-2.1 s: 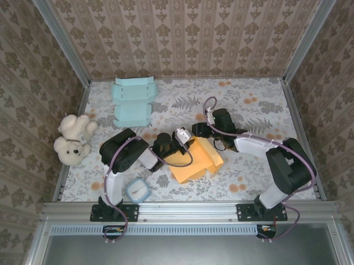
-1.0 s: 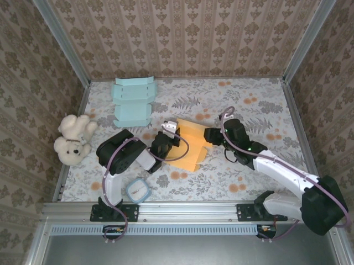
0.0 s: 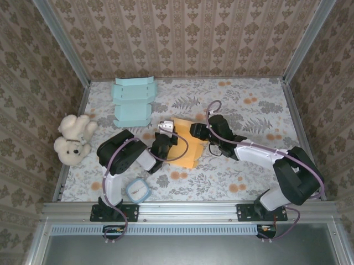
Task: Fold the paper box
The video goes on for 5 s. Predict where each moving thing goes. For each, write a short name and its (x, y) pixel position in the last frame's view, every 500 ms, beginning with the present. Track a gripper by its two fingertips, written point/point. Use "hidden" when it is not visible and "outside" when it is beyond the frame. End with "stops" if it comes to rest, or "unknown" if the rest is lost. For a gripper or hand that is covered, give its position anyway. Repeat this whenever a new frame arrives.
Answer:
robot's right gripper: (192, 127)/(200, 129) (199, 135)/(208, 136) (203, 134)/(213, 135) (197, 136)/(206, 136) (189, 139)/(197, 139) (194, 134)/(203, 133) (220, 136)/(231, 136) (213, 138)/(223, 137) (215, 135)/(224, 135) (214, 137)/(223, 137) (205, 138)/(214, 136)

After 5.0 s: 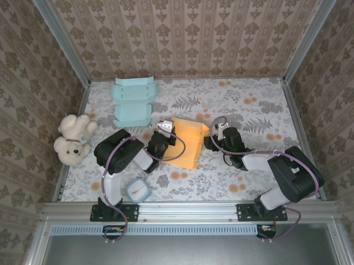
orange paper box: (184, 142) (184, 142) (186, 144) (189, 144) (192, 144) (196, 143) stops
robot's left gripper: (171, 125)/(172, 125) (171, 125)/(172, 125) (173, 126)/(174, 126) (175, 127)/(176, 127) (176, 128)/(177, 128) (177, 129)/(178, 129) (180, 130)/(181, 130) (177, 129)/(178, 129) (177, 129)/(178, 129) (179, 130)/(180, 130) (180, 129)/(181, 129)
robot's right gripper: (205, 138)/(214, 136) (200, 138)/(207, 136) (198, 138)/(204, 136) (200, 134)/(207, 133) (203, 131)/(209, 130) (208, 126)/(213, 126) (213, 125)/(219, 125) (208, 125)/(217, 125) (209, 126)/(216, 126) (214, 127)/(219, 126) (214, 126)/(221, 127)

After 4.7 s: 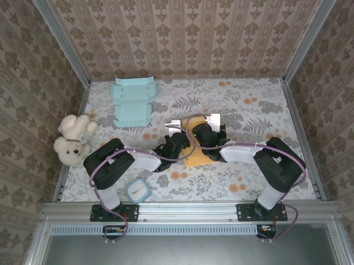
orange paper box: (200, 141) (197, 142) (195, 140) (191, 142) (187, 149) (183, 154) (182, 153) (185, 150) (186, 147) stops
robot's left gripper: (181, 129)/(182, 128) (177, 129)/(177, 129) (173, 129)/(174, 128) (175, 126)/(176, 126) (192, 123)/(193, 123) (191, 135)/(191, 136) (191, 138)/(191, 139) (191, 138)/(191, 139) (192, 135)/(191, 138) (193, 131)/(192, 138) (194, 113)/(196, 122)
robot's right gripper: (216, 124)/(222, 125) (209, 129)/(218, 129) (203, 131)/(214, 130) (220, 126)/(232, 127) (239, 141)/(249, 143) (232, 149)/(242, 151) stops

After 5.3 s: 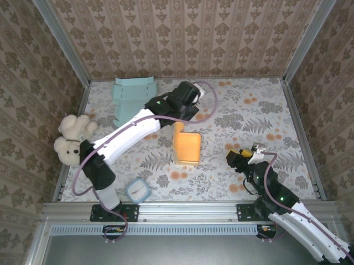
orange paper box: (186, 147) (186, 147) (186, 147) (185, 147) (184, 136) (178, 133) (179, 134) (181, 140) (183, 143) stops
robot's left gripper: (179, 97)/(190, 108) (168, 122)/(184, 125) (170, 130)/(178, 131) (174, 130)/(175, 130) (183, 122)/(183, 122) (177, 116)/(177, 116) (175, 123)/(175, 123) (180, 125)/(180, 125) (185, 129)/(185, 129) stops
robot's right gripper: (230, 149)/(240, 150) (226, 150)/(236, 151) (226, 151)/(236, 151) (225, 151)/(235, 151) (222, 144)/(234, 143) (204, 135)/(215, 124) (200, 127)/(204, 118) (197, 137)/(198, 128) (197, 140)/(198, 133) (198, 138)/(198, 135) (198, 136)/(198, 135)

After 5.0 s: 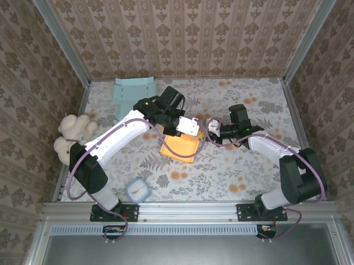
robot's left gripper: (186, 128)/(186, 130) (173, 111)/(178, 126) (143, 114)/(159, 105) (155, 126)/(169, 114) (164, 134)/(176, 122) (167, 138)/(177, 130) (164, 141)/(174, 133) (162, 141)/(172, 133) (162, 142)/(172, 134) (158, 147)/(169, 139) (155, 152)/(167, 143)
robot's right gripper: (198, 136)/(198, 135) (198, 136)/(198, 136) (198, 136)/(198, 136) (198, 137)/(198, 137) (197, 138)/(197, 138) (198, 140)/(198, 137) (200, 143)/(201, 135) (207, 132)/(211, 123) (193, 136)/(197, 124) (194, 144)/(195, 132) (194, 147)/(195, 135)

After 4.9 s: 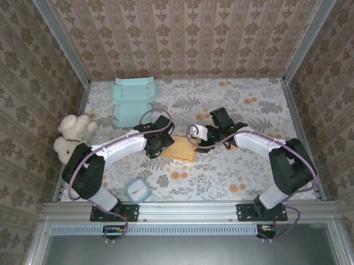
robot's left gripper: (156, 151)/(167, 143) (154, 153)/(166, 144) (154, 156)/(167, 147) (147, 158)/(162, 148) (146, 159)/(161, 146) (153, 159)/(167, 147) (157, 160)/(170, 149) stops
robot's right gripper: (194, 147)/(195, 136) (191, 129)/(200, 120) (191, 142)/(201, 140) (188, 146)/(198, 145) (188, 146)/(198, 144) (187, 145)/(197, 144) (186, 144)/(196, 143) (185, 143)/(195, 142) (186, 144)/(196, 143) (185, 153)/(194, 151) (186, 158)/(196, 156)

